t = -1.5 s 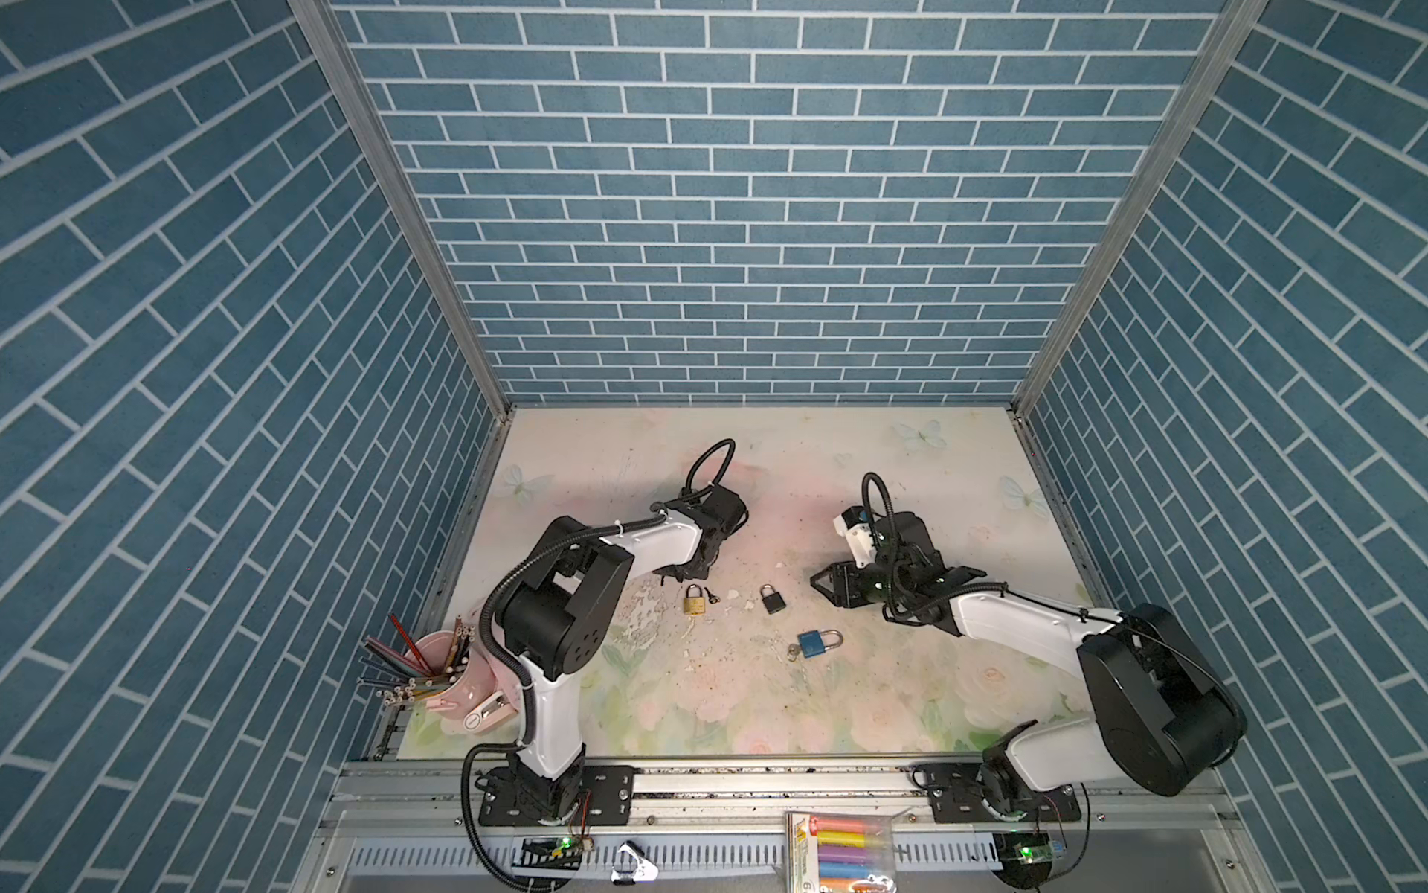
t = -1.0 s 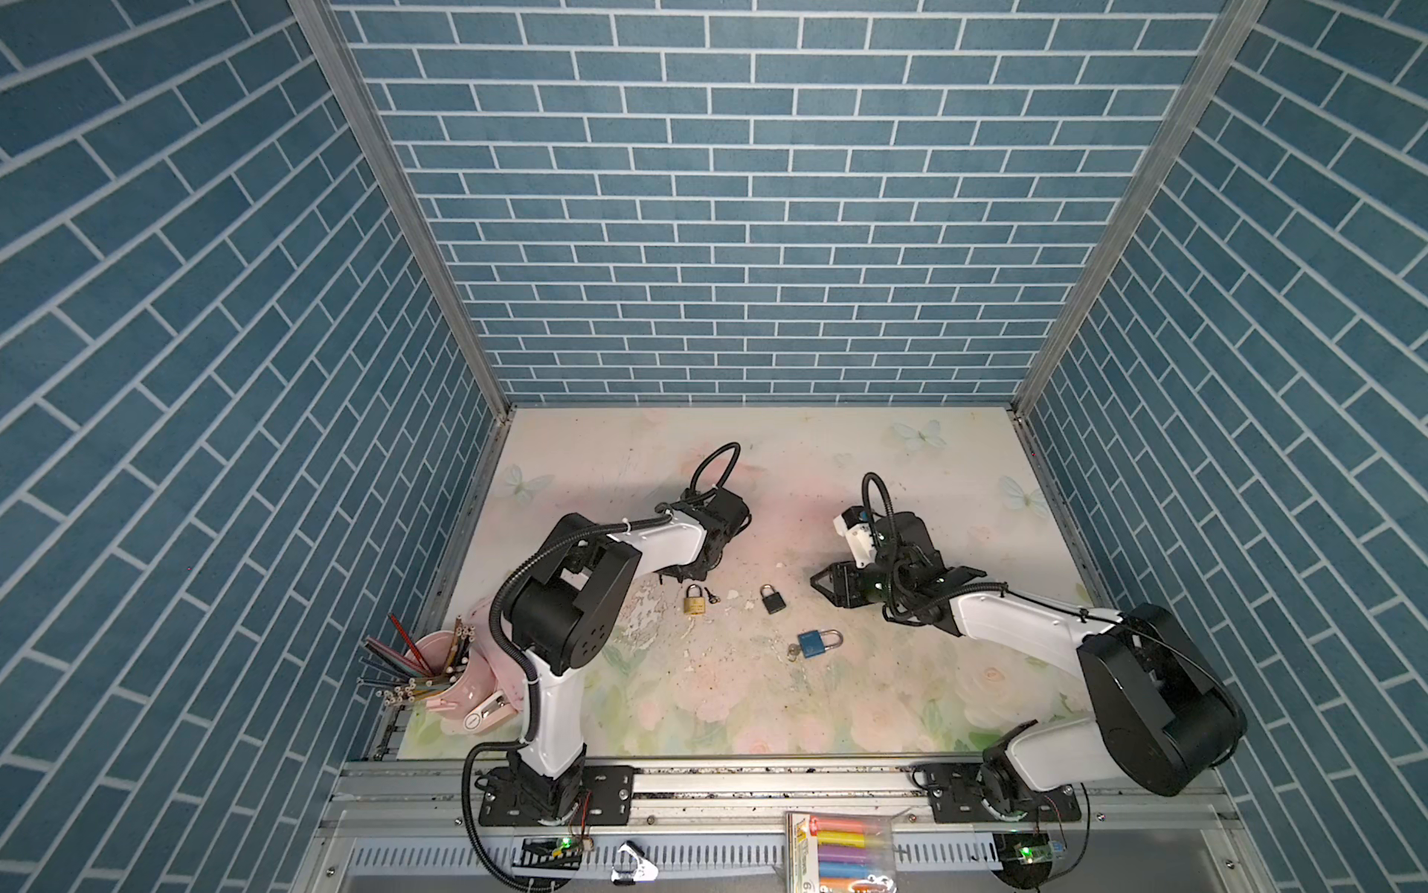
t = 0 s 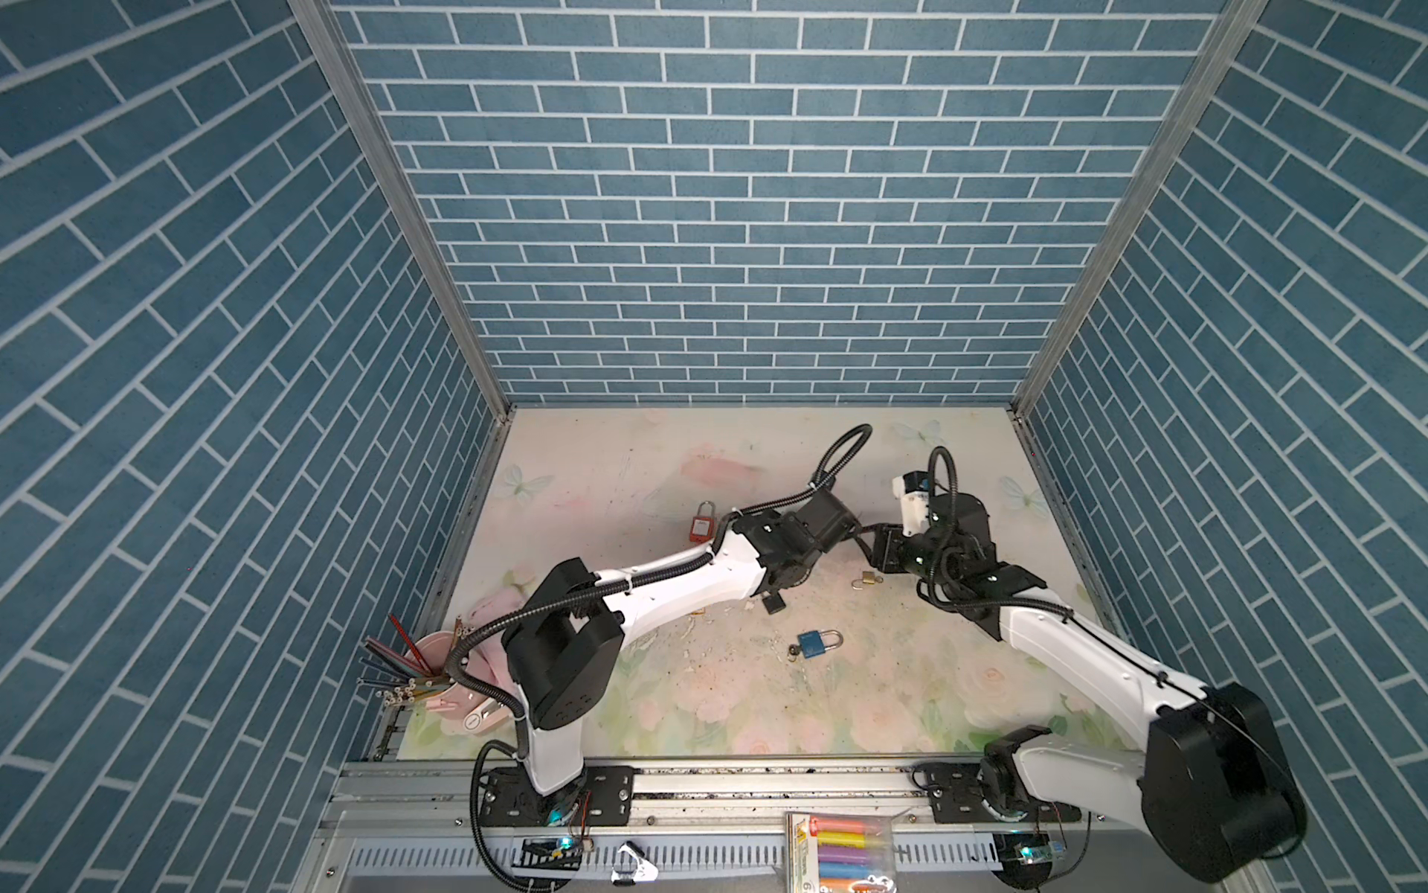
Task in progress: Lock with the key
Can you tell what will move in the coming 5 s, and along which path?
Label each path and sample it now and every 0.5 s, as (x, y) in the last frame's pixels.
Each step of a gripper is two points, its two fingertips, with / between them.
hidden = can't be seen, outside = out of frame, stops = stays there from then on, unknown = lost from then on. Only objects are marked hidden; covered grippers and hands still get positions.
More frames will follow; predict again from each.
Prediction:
robot's left gripper: (781, 525)/(783, 526) (801, 553)/(803, 554) (780, 569)/(782, 571) (783, 585)/(784, 586) (785, 587)/(787, 589) (776, 579)/(794, 590) (717, 516)/(767, 526) (695, 518)/(742, 536) (781, 601)/(801, 652) (801, 628)/(815, 680) (801, 632)/(814, 680)
robot's right gripper: (854, 532)/(874, 533) (881, 545)/(901, 549) (877, 551)/(896, 555) (875, 552)/(895, 556) (872, 552)/(891, 555) (866, 558)/(884, 562) (824, 592)/(844, 587) (822, 589)/(848, 588) (873, 605)/(898, 614) stops

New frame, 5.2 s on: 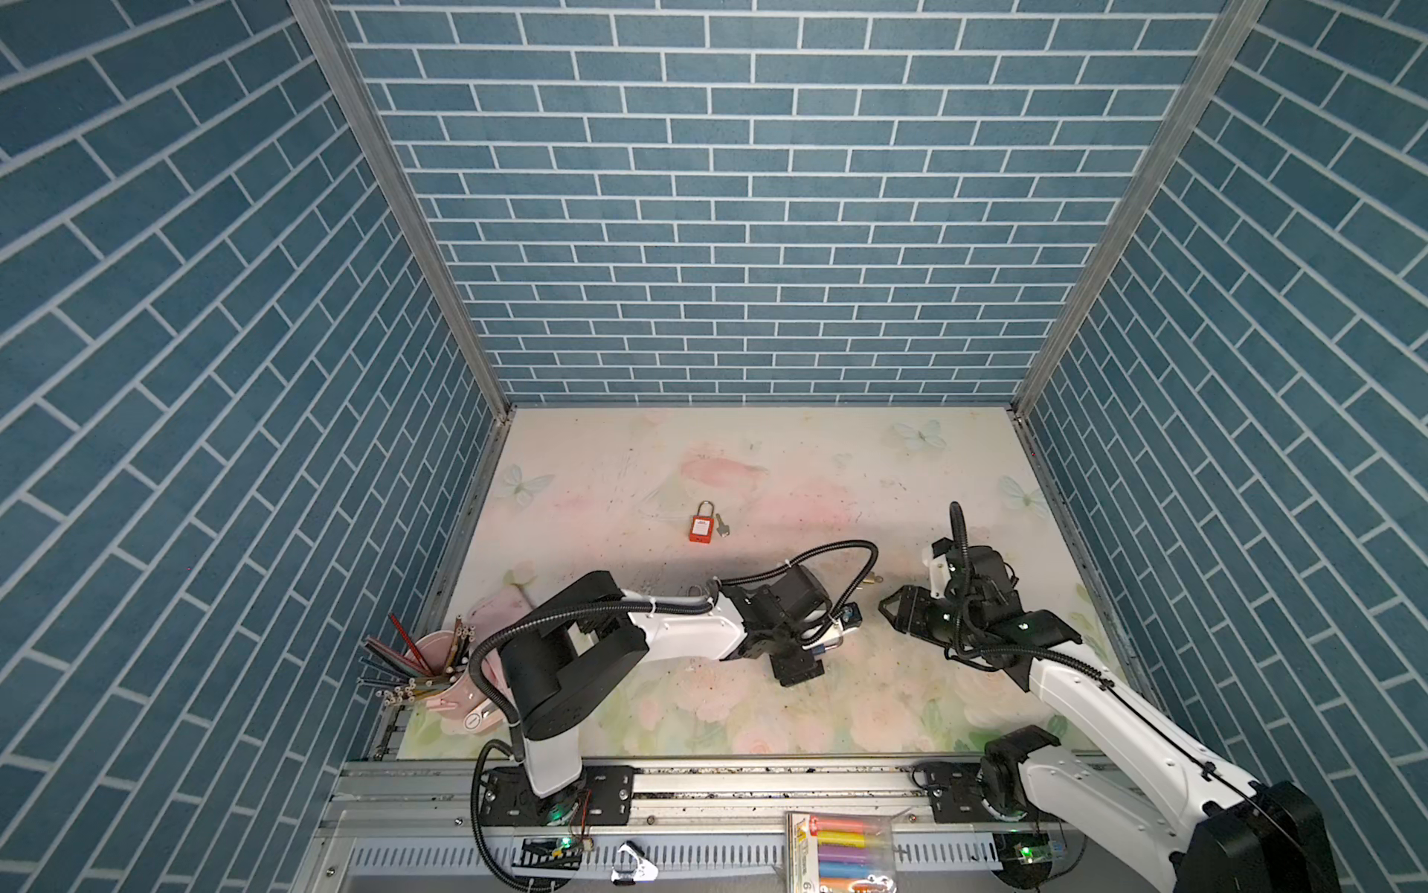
blue padlock: (817, 643) (817, 643) (818, 626) (818, 607) (817, 607) (813, 609) (808, 611) (806, 612) (803, 608) stops
robot's left gripper: (804, 628)/(816, 671) (808, 636)/(814, 658) (800, 623)/(808, 646) (805, 594)/(814, 618) (805, 595)/(814, 619) (803, 599)/(811, 623) (798, 595)/(806, 618) (795, 600)/(802, 623) (790, 597)/(798, 620) (783, 601)/(791, 623) (774, 602)/(783, 623)
robot's right gripper: (881, 606)/(904, 615) (880, 605)/(902, 613) (866, 588)/(885, 595) (843, 597)/(852, 601) (838, 596)/(842, 597) (833, 597)/(834, 597) (825, 598)/(826, 597) (808, 610)/(809, 610) (806, 605)/(807, 605) (799, 607)/(800, 607) (789, 610)/(790, 609)

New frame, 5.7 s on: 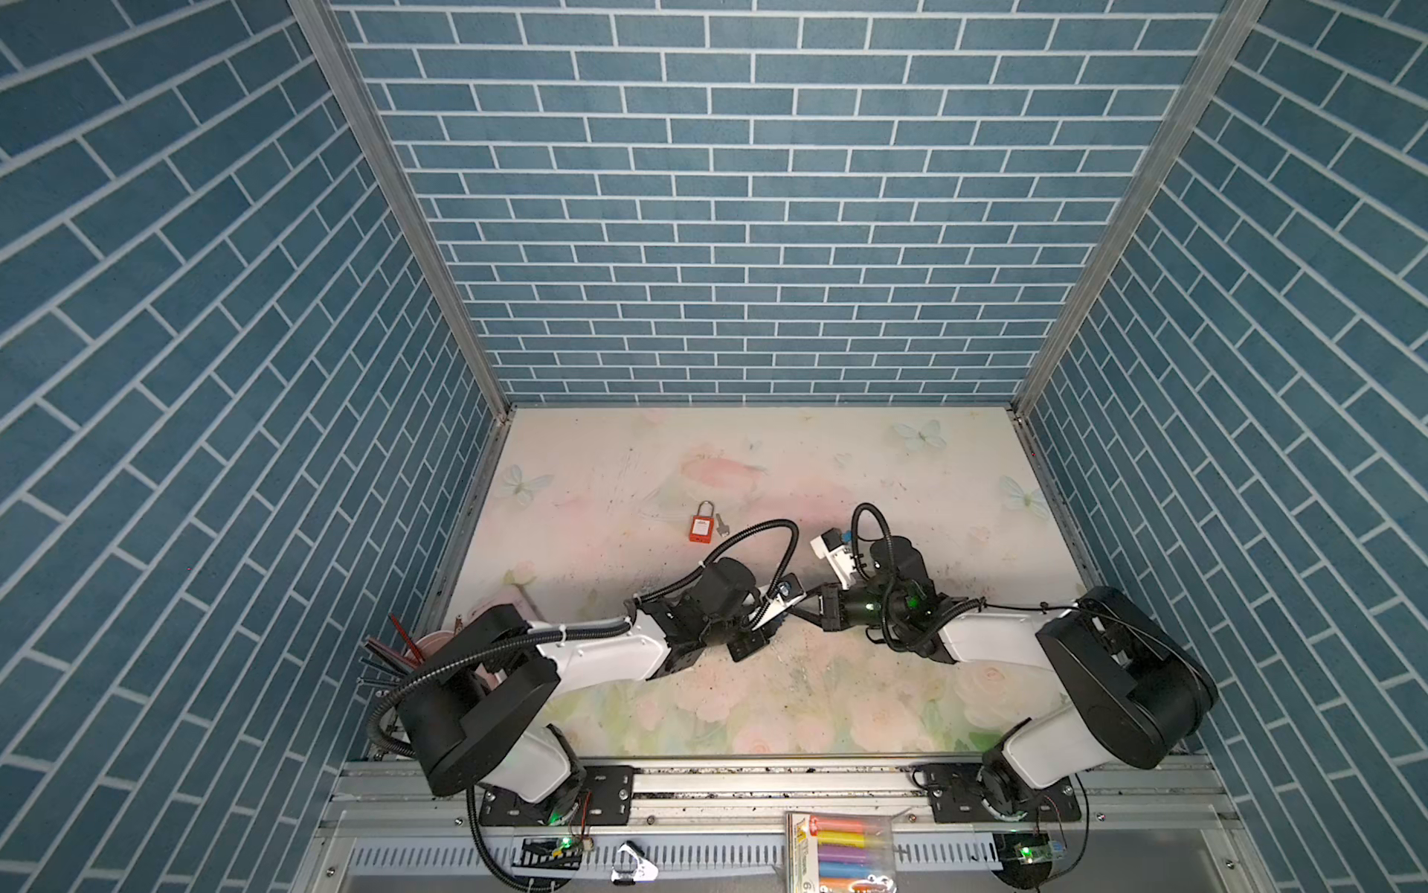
blue padlock: (792, 598) (795, 558) (795, 535) (791, 539) (790, 540) (787, 537) (785, 536) (745, 476) (796, 527) (797, 534) (797, 541)
robot's left gripper: (772, 602)/(782, 623) (791, 551)/(807, 570) (774, 524)/(791, 523) (787, 549)/(798, 539) (786, 549)/(798, 538) (785, 547)/(797, 536) (781, 546)/(792, 535) (743, 488)/(755, 476) (783, 532)/(802, 537) (785, 540)/(803, 547) (784, 546)/(803, 554)
robot's right gripper: (785, 611)/(786, 611) (837, 537)/(851, 534) (841, 585)/(855, 574) (814, 555)/(826, 548) (800, 562)/(807, 558) (800, 560)/(801, 560) (801, 563)/(801, 562) (830, 588)/(830, 587) (875, 604)/(876, 604) (877, 613)/(878, 613) (867, 571)/(867, 571)

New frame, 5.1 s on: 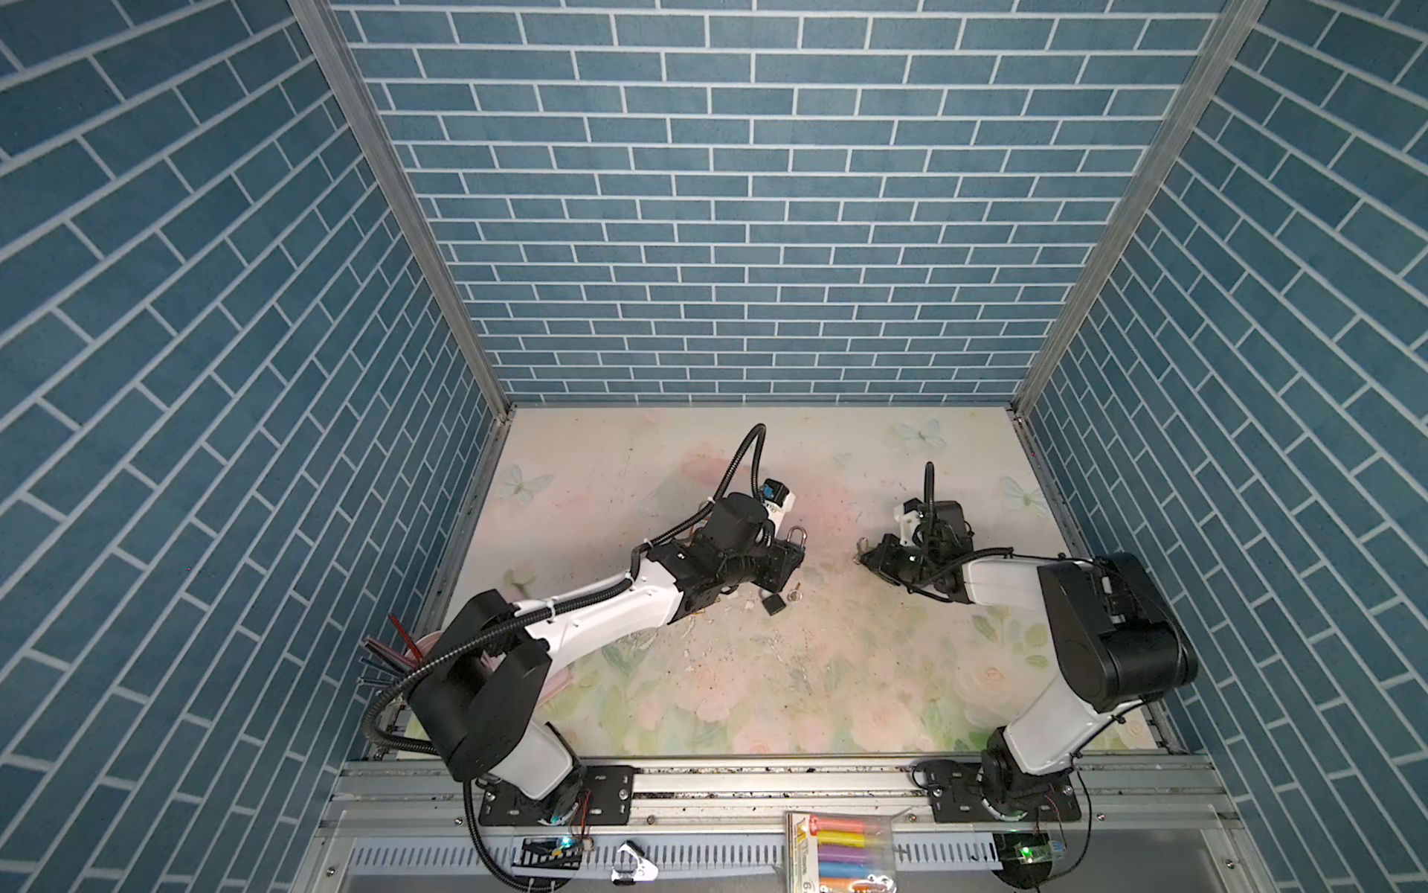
blue padlock: (797, 542) (806, 560) hidden (863, 605) stops
robot's left gripper: (783, 548)/(802, 556) (802, 570)/(820, 578) (846, 594)/(863, 605) (856, 596)/(858, 596) (840, 578)/(851, 583) (784, 480)/(813, 488) (730, 475)/(777, 492) (711, 495)/(758, 508) (724, 494)/(770, 509) (762, 499)/(800, 509) (845, 530)/(873, 536)
robot's right gripper: (863, 560)/(863, 560) (866, 584)/(867, 585) (879, 611)/(879, 611) (880, 614)/(881, 614) (879, 617)/(879, 617) (883, 586)/(892, 590) (865, 527)/(889, 535) (852, 529)/(877, 537) (830, 534)/(854, 540) (870, 518)/(895, 526) (925, 552)/(949, 562)

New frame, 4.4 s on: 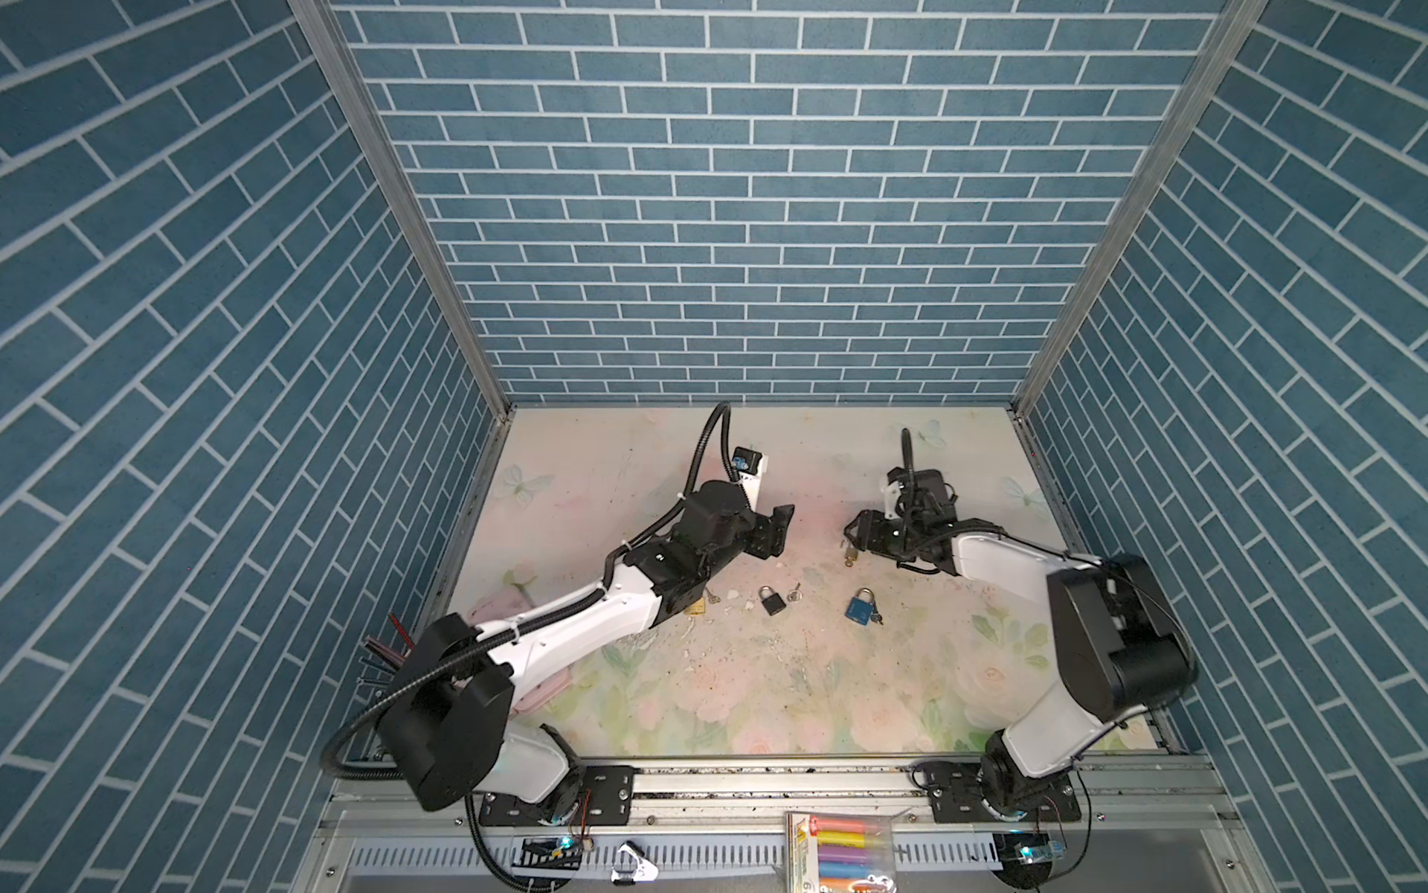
robot's left gripper: (750, 495)/(791, 509) (835, 524)/(866, 529) (840, 553)/(862, 558) (845, 549)/(861, 554) (840, 554)/(850, 558) (808, 519)/(816, 529) (818, 563)/(820, 577) stops
robot's right gripper: (847, 530)/(870, 537) (922, 548)/(947, 559) (923, 551)/(946, 561) (919, 550)/(943, 560) (919, 545)/(943, 556) (906, 500)/(927, 504) (838, 542)/(854, 537) (834, 551)/(848, 546) (833, 559)/(843, 555) (839, 559)/(848, 554) (834, 572)/(838, 569)

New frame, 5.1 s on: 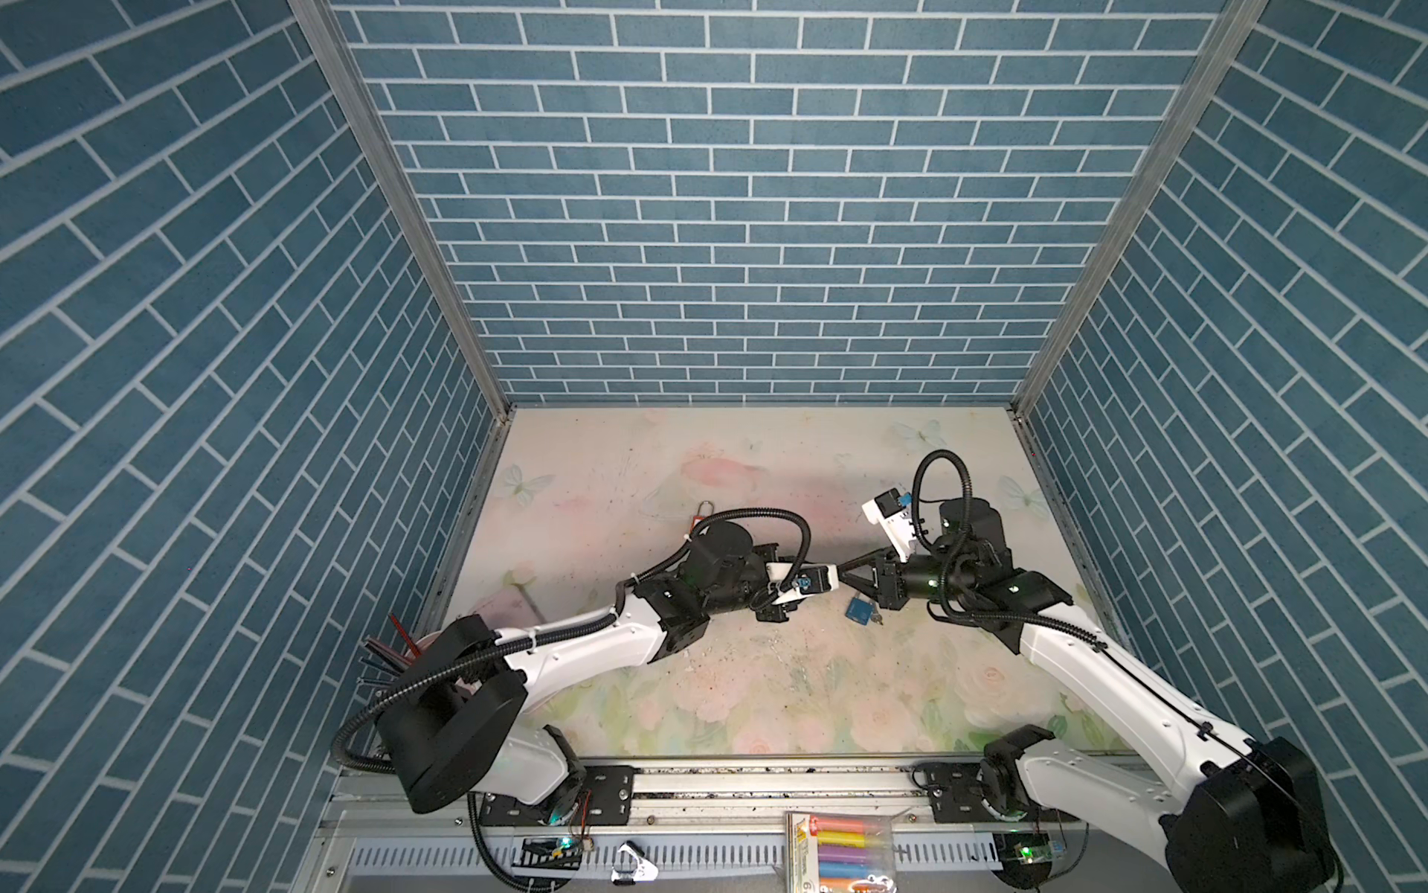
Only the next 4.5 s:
robot's left gripper: (822, 567)/(824, 581) (821, 559)/(823, 573) (819, 558)/(822, 571) (812, 564)/(815, 577) (808, 562)/(811, 574) (813, 549)/(819, 560) (794, 514)/(804, 519) stops
robot's right gripper: (835, 573)/(837, 571) (833, 564)/(833, 564) (829, 562)/(829, 562) (816, 569)/(817, 569) (810, 568)/(810, 568) (821, 542)/(831, 537) (850, 556)/(864, 547) (818, 543)/(831, 535) (804, 531)/(816, 524) (799, 529)/(803, 527)

